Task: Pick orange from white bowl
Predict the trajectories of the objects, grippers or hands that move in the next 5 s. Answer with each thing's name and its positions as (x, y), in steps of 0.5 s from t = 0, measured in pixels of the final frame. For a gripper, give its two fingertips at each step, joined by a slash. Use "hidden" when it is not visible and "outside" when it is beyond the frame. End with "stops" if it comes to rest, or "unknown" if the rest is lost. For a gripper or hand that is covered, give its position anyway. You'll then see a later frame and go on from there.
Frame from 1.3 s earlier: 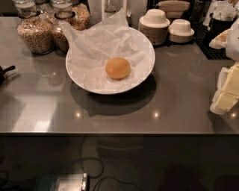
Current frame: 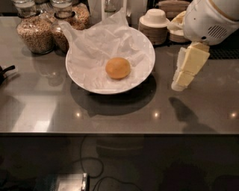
robot gripper: (176, 88)/(169, 27) (159, 87)/(149, 30) (142, 86)/(129, 32) (130, 84)/(116, 36) (126, 82)/(118, 43) (124, 80)/(117, 47) (122, 78)/(117, 51) (117, 77)/(114, 50) (117, 76)/(115, 47) (119, 77)/(118, 49) (117, 80)/(116, 52)

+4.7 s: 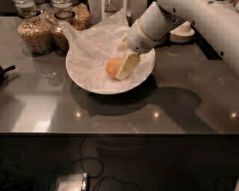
orange: (118, 68) (118, 68) (118, 68) (117, 69) (117, 69) (118, 68) (120, 64) (125, 44) (128, 28) (129, 30) (128, 40)
robot gripper: (119, 78)/(119, 49) (116, 81)/(115, 54) (114, 81)/(112, 56) (112, 79)/(110, 58) (111, 79)/(110, 60) (112, 79)/(111, 60) (114, 75)/(113, 54) (118, 58)/(118, 33) (120, 46)/(116, 13) (118, 57)/(108, 11) (117, 71)/(102, 18)

